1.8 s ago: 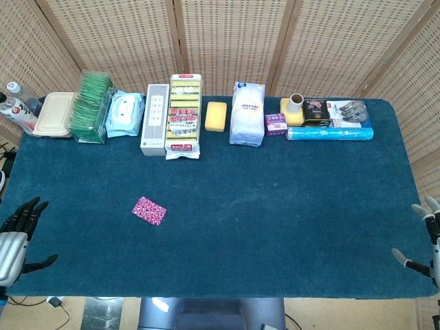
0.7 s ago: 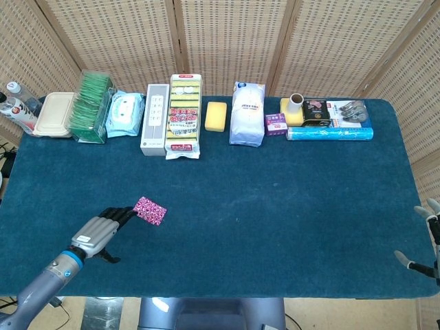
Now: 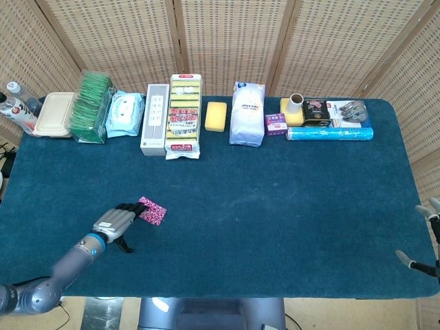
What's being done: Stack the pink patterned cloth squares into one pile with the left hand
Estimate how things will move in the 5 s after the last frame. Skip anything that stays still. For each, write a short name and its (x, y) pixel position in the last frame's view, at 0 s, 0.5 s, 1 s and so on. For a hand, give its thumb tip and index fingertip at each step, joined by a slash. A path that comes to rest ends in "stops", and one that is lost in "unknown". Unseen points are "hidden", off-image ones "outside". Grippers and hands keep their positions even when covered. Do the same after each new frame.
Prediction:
pink patterned square: (150, 211) (151, 212) (158, 216) (169, 222) (186, 231) (198, 239) stops
pink patterned square: (149, 211) (150, 211) (153, 213) (157, 216) (160, 217) (160, 217) (160, 217) (160, 217) (160, 217) (163, 214) (165, 209)
left robot hand: (133, 251)/(149, 208) (137, 252)/(152, 210) (142, 259)/(160, 217) (150, 267)/(171, 224) (163, 275)/(187, 233) (174, 280)/(199, 237) (163, 273)/(189, 229) (141, 270)/(166, 226) (139, 270)/(162, 227) (146, 264)/(167, 221) (151, 258)/(170, 216)

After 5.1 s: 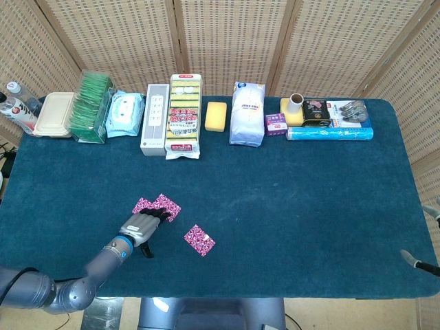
pink patterned square: (166, 208) (164, 200) (168, 194) stops
pink patterned square: (148, 211) (148, 211) (148, 211) (148, 211) (148, 211) (148, 211) (148, 211) (147, 212) (146, 212) (149, 203) (157, 192)
left robot hand: (152, 257)/(170, 214) (155, 244)/(169, 202) (159, 237)/(172, 196) (163, 228)/(179, 184) (137, 228)/(149, 191) (138, 228)/(152, 196) (141, 226)/(153, 197) (141, 225)/(152, 199) (140, 224)/(151, 198) (143, 215)/(154, 189) (152, 204)/(163, 178)

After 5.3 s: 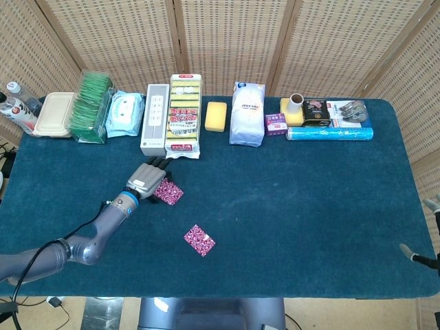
left robot hand: (158, 201)/(170, 175) (160, 199)/(173, 175) (159, 199)/(172, 175) (159, 199)/(172, 174) (160, 198)/(176, 170) (162, 203)/(182, 169) (169, 220)/(192, 188) (181, 240)/(206, 211) (187, 251)/(212, 224) (190, 252)/(212, 227) (192, 252)/(213, 228)
right robot hand: (400, 244)/(423, 200) (403, 242)/(428, 199) (403, 242)/(428, 199) (402, 242)/(427, 199) (402, 243)/(427, 199) (402, 243)/(427, 199) (403, 243)/(429, 199) (405, 242)/(431, 199) (407, 242)/(435, 199) (409, 242)/(437, 199) (410, 242)/(439, 199)

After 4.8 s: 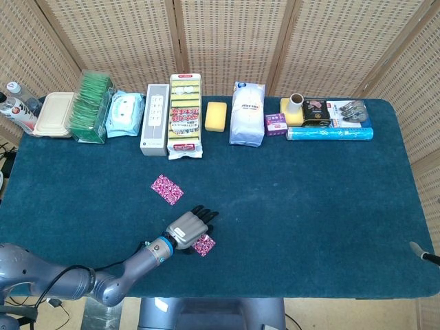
pink patterned square: (199, 241) (200, 240) (200, 239) (199, 235) (187, 213) (168, 189) (164, 185) (166, 188) stops
left robot hand: (192, 252)/(212, 228) (192, 251)/(213, 228) (192, 250)/(212, 227) (189, 247)/(211, 223) (177, 225)/(198, 200) (160, 204)/(175, 178) (156, 198)/(171, 173) (158, 201)/(173, 176) (158, 201)/(175, 176) (158, 201)/(176, 174) (154, 204)/(170, 175)
right robot hand: (410, 242)/(439, 199) (410, 242)/(438, 199) (409, 242)/(438, 199) (407, 243)/(436, 199) (406, 243)/(433, 199) (404, 242)/(430, 199) stops

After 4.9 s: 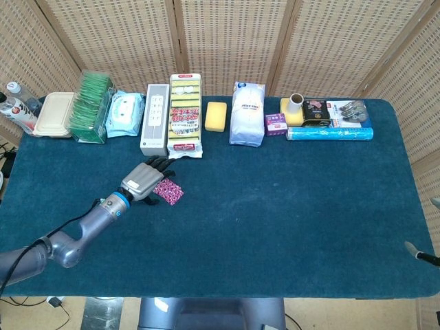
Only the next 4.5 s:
left robot hand: (158, 202)/(175, 174) (144, 209)/(159, 177) (144, 205)/(156, 176) (144, 203)/(156, 175) (146, 203)/(158, 175) (148, 204)/(161, 175) (150, 204)/(162, 173) (147, 202)/(160, 164) (112, 200)/(116, 152) (48, 232)/(28, 179)

